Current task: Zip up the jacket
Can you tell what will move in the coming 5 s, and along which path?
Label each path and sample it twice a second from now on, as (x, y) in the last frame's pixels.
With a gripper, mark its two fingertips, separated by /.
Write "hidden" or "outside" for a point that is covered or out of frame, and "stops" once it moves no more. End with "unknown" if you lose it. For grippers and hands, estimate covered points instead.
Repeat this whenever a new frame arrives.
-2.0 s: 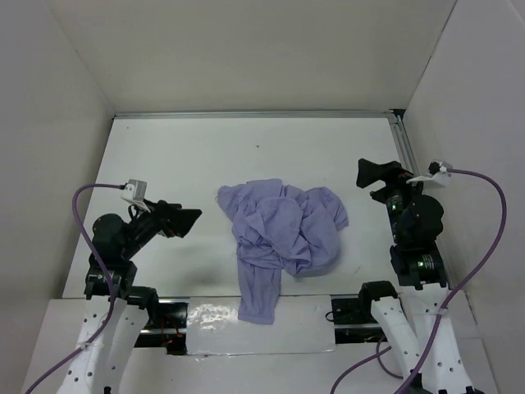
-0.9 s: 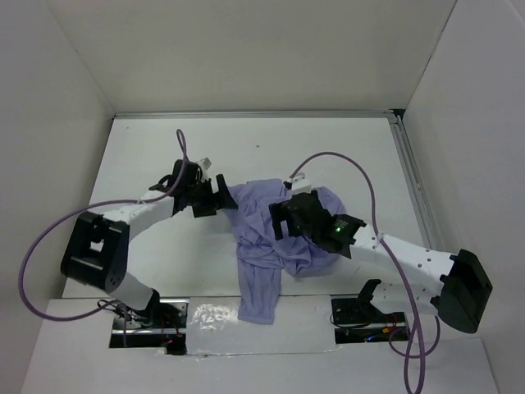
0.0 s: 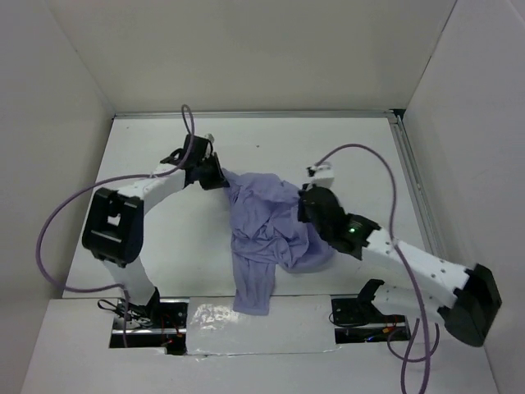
lavender hooded jacket: (275, 231) (262, 181) (296, 182) (286, 213) (262, 224) (250, 224) (252, 216) (259, 190) (262, 177) stops
robot's left gripper: (228, 184)/(228, 184) (179, 113)/(179, 113) (82, 107)/(82, 107) (123, 124)/(123, 124) (166, 192)/(186, 176) (201, 189)/(222, 183) (225, 202)/(243, 198) (232, 186)/(250, 179) (228, 182)/(245, 176) (206, 231)/(226, 220) (209, 218)/(229, 207)
robot's right gripper: (299, 201)/(299, 201) (359, 158)/(359, 158) (522, 102)/(522, 102) (442, 7)/(442, 7) (296, 118)/(317, 124) (287, 168)/(312, 173) (287, 230)/(312, 236) (304, 169)/(326, 180) (304, 151)/(329, 158) (331, 209)/(354, 223) (351, 213)/(368, 229)

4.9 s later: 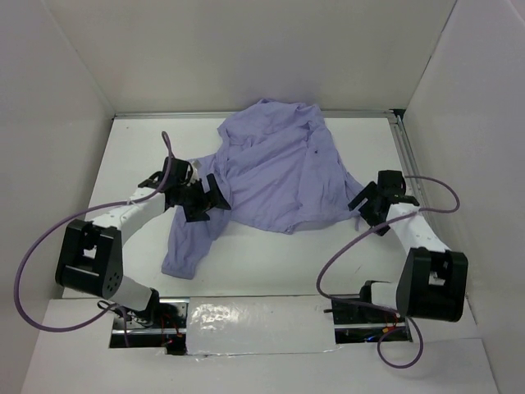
robot's left gripper: (210, 218)/(229, 207) (208, 216)/(227, 205) (204, 211)/(223, 201) (199, 215)/(218, 204) (198, 215)/(215, 204) (240, 208)/(256, 204) (243, 216)/(261, 212) (234, 212)/(252, 205) (234, 209)/(252, 205) (185, 240)/(203, 222) (170, 258)/(184, 235)
robot's right gripper: (352, 210)/(370, 228) (351, 208)/(361, 217) (345, 193)/(345, 193) (262, 208)/(265, 206) (286, 184)/(312, 183) (346, 202)/(368, 217) (360, 203)/(360, 203) (387, 141)/(390, 143) (322, 173)/(352, 175) (233, 204)/(256, 194) (199, 228)/(219, 213)

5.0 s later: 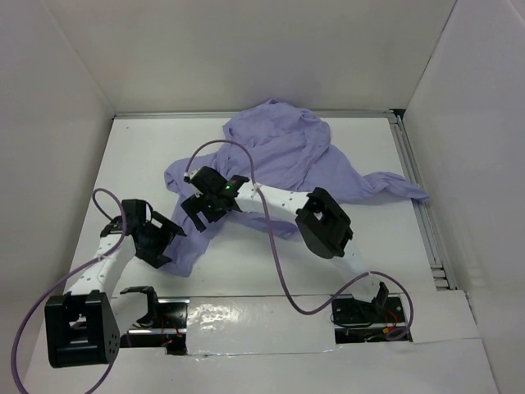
lavender hooded jacket: (272, 175) (275, 174) (284, 177) (285, 175) (282, 173) (282, 174) (282, 174) (281, 171) (277, 157) (288, 190) (281, 202)
robot's left gripper: (170, 258)/(184, 235) (177, 248)/(180, 243) (178, 232)/(178, 232) (132, 171)/(132, 171) (153, 182)/(166, 163) (193, 196)/(209, 187) (198, 202)/(217, 199) (217, 201)/(217, 201) (234, 135)/(234, 135) (219, 226)/(222, 224) (219, 202)/(237, 193)
robot's right gripper: (199, 228)/(219, 213) (240, 204)/(240, 204) (268, 207)/(268, 207) (290, 224)/(290, 224) (272, 226)/(273, 226) (265, 240)/(283, 232) (307, 242)/(328, 250) (316, 228)/(327, 235) (339, 149)/(339, 149) (346, 241)/(349, 242) (327, 214)/(350, 225)

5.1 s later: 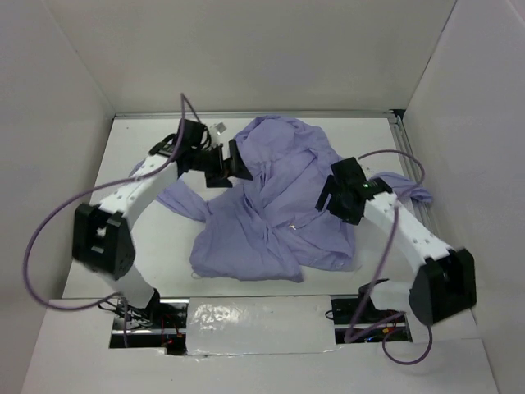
lavender hooded jacket: (279, 205) (279, 201) (278, 183) stops
robot's left gripper: (232, 186)/(251, 178) (248, 190)/(266, 182) (238, 154)/(252, 146) (228, 165)/(244, 161) (221, 211)/(237, 207) (229, 218)/(248, 217) (261, 246)/(286, 245) (262, 255)/(288, 253) (268, 258)/(285, 256) (267, 260)/(287, 260) (279, 260)/(281, 260)
robot's right gripper: (321, 210)/(344, 220) (316, 206)/(337, 214) (315, 172)/(335, 180) (286, 196)/(308, 197) (266, 258)/(286, 252) (274, 233)/(298, 232) (319, 213)/(341, 224) (323, 218)/(343, 230) stops

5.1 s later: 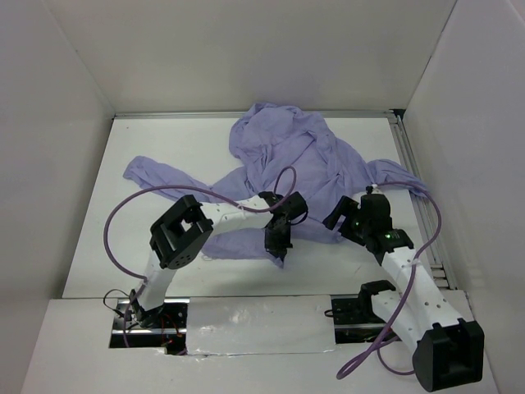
robot's left gripper: (282, 259)/(282, 259) (273, 257)/(273, 257) (258, 240)/(258, 240) (258, 223)/(258, 223) (256, 224)/(256, 224) (257, 228)/(257, 228) (258, 230)/(258, 230) (258, 234)/(258, 234) stops
robot's right gripper: (324, 221)/(344, 232) (313, 215)/(334, 223) (298, 201)/(311, 205) (298, 199)/(301, 200) (308, 195)/(308, 195) (289, 249)/(289, 249) (284, 294)/(289, 290) (284, 275)/(300, 269) (290, 273)/(307, 271) (285, 269)/(297, 268) (277, 268)/(277, 268)

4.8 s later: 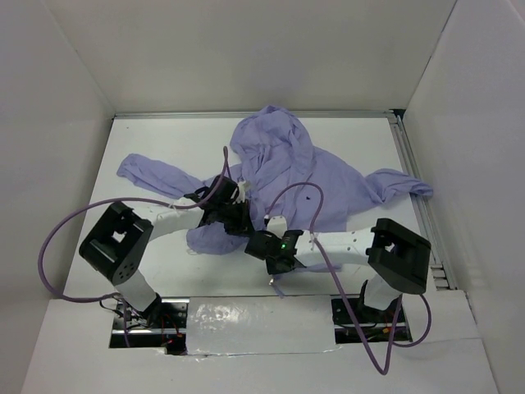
robot's left gripper: (256, 236)/(256, 236) (256, 232)/(256, 232) (265, 221)/(265, 221) (269, 217)/(269, 217) (269, 214)/(269, 214) (270, 214)/(270, 214) (270, 212)/(270, 212) (270, 214)/(270, 214) (270, 217)/(270, 217) (252, 223)/(252, 223) (246, 231)/(246, 231)
robot's right gripper: (276, 270)/(281, 269) (287, 261)/(287, 261) (285, 221)/(285, 221) (280, 217)/(280, 217) (283, 215)/(283, 215) (282, 216)/(282, 216) (280, 216)/(280, 216) (280, 214)/(280, 214) (281, 216)/(281, 216) (284, 259)/(284, 259) (280, 277)/(291, 275)

